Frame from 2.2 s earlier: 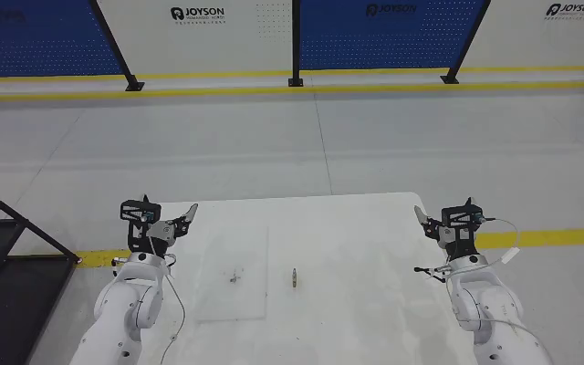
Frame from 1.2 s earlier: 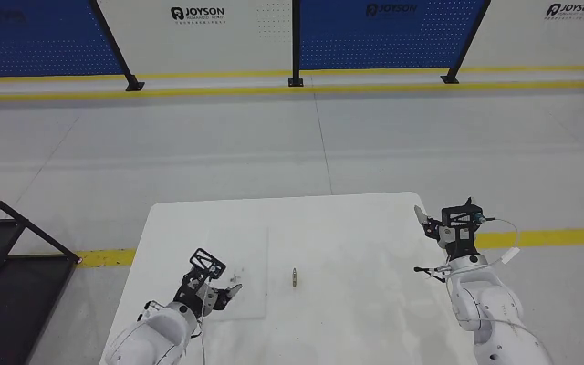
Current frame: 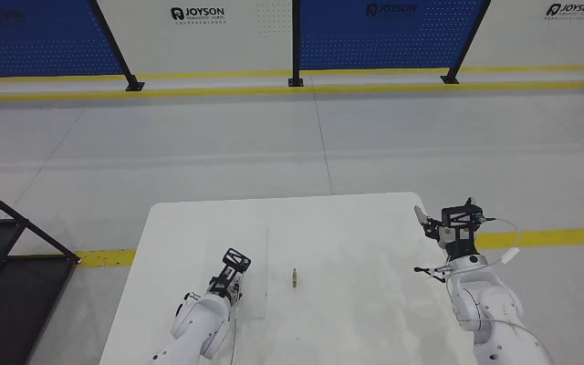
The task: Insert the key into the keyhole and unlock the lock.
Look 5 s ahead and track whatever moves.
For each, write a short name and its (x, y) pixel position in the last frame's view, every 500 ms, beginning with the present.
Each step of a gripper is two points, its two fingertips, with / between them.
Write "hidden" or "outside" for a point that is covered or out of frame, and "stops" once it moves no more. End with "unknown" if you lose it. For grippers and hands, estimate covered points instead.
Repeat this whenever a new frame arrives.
silver key: hidden hidden hidden hidden (221, 236) (219, 234) (219, 234) (219, 234) (221, 234) (228, 234) (247, 235)
brass padlock: (295, 278) (295, 278) (295, 278) (295, 278) (295, 278) (295, 278) (295, 278) (295, 278) (297, 273) (310, 254) (316, 261)
robot's left gripper: (221, 273)/(237, 282) (226, 274)/(230, 276) (229, 274)/(229, 274) (232, 257)/(232, 257) (213, 235)/(214, 235) (214, 235)/(214, 235) (214, 235)/(214, 235) (214, 235)/(214, 235) (214, 235)/(214, 235) (222, 234)/(222, 235) (240, 235)/(240, 235)
robot's right gripper: (407, 202)/(465, 194) (407, 202)/(465, 194) (407, 202)/(465, 194) (407, 202)/(465, 194) (373, 236)/(426, 218) (290, 309)/(327, 273) (277, 292)/(308, 268) (282, 279)/(296, 269) (290, 270)/(291, 269) (301, 247)/(302, 247) (311, 255)/(311, 254)

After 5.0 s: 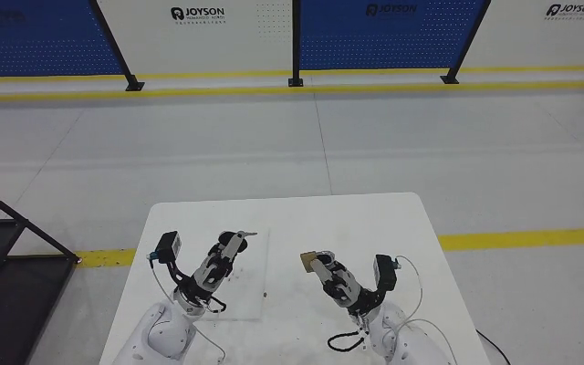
silver key: (247, 235) (247, 235) (264, 237) (281, 240) (292, 242) (292, 244) (288, 245) (290, 245) (291, 245) stops
brass padlock: (316, 261) (316, 260) (317, 252) (318, 243) (318, 238) (317, 237) (315, 237) (314, 239) (313, 240) stops
robot's left gripper: (240, 235)/(240, 235) (240, 235)/(240, 235) (251, 231)/(251, 231) (273, 236)/(273, 237) (286, 246)/(286, 246) (284, 246)/(284, 246) (280, 246)/(280, 247) (282, 247)/(282, 247) (285, 247)/(285, 248) (286, 248)/(287, 248) (290, 249)/(290, 249)
robot's right gripper: (311, 255)/(311, 254) (311, 255)/(311, 253) (311, 236)/(311, 235) (315, 230)/(314, 230) (315, 230)/(314, 230) (314, 229)/(313, 228) (311, 231)/(311, 230) (310, 233)/(309, 232) (310, 233)/(310, 232) (306, 235)/(306, 234) (301, 239)/(301, 238)

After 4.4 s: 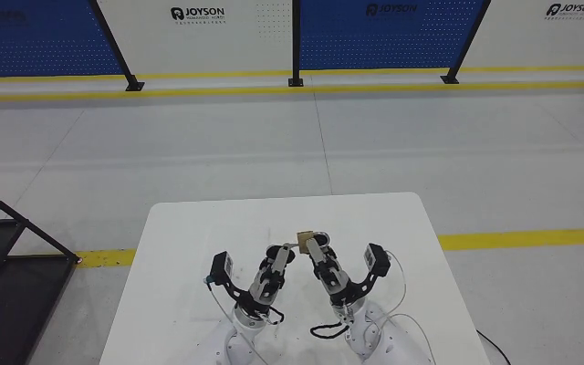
silver key: (293, 245) (295, 247) (297, 249) (298, 251) (299, 252) (299, 252) (300, 251) (300, 250) (299, 256) stops
robot's left gripper: (286, 247)/(286, 248) (290, 249)/(290, 249) (292, 252)/(292, 252) (295, 254)/(295, 255) (297, 256)/(297, 257) (297, 257)/(297, 258) (291, 247)/(302, 263) (287, 254)/(287, 254) (280, 247)/(290, 287) (291, 248)/(291, 270) (296, 256)/(295, 259)

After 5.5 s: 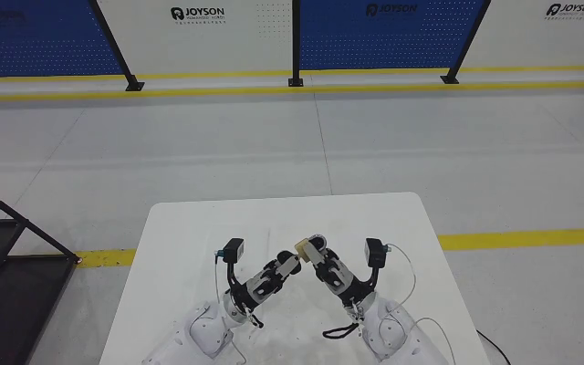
silver key: (298, 256) (298, 256) (298, 256) (299, 255) (298, 256) (298, 256) (297, 255) (278, 266) (253, 287) (255, 283) (255, 282)
brass padlock: (309, 248) (309, 248) (308, 248) (309, 247) (308, 247) (309, 247) (307, 244) (284, 255) (255, 275) (257, 272) (257, 270)
robot's left gripper: (297, 257)/(297, 259) (298, 258)/(298, 258) (296, 257)/(296, 258) (297, 256)/(297, 256) (296, 257)/(296, 258) (296, 258)/(296, 258) (274, 245)/(305, 280) (200, 248)/(225, 284) (174, 256)/(207, 280) (175, 255)/(207, 279) (184, 252)/(208, 284)
robot's right gripper: (302, 239)/(302, 238) (301, 240)/(301, 239) (301, 240)/(301, 239) (301, 240)/(301, 239) (301, 240)/(301, 239) (300, 240)/(300, 240) (303, 237)/(303, 237) (273, 247)/(273, 247) (238, 275)/(239, 274) (224, 277)/(253, 259) (272, 263)/(326, 232)

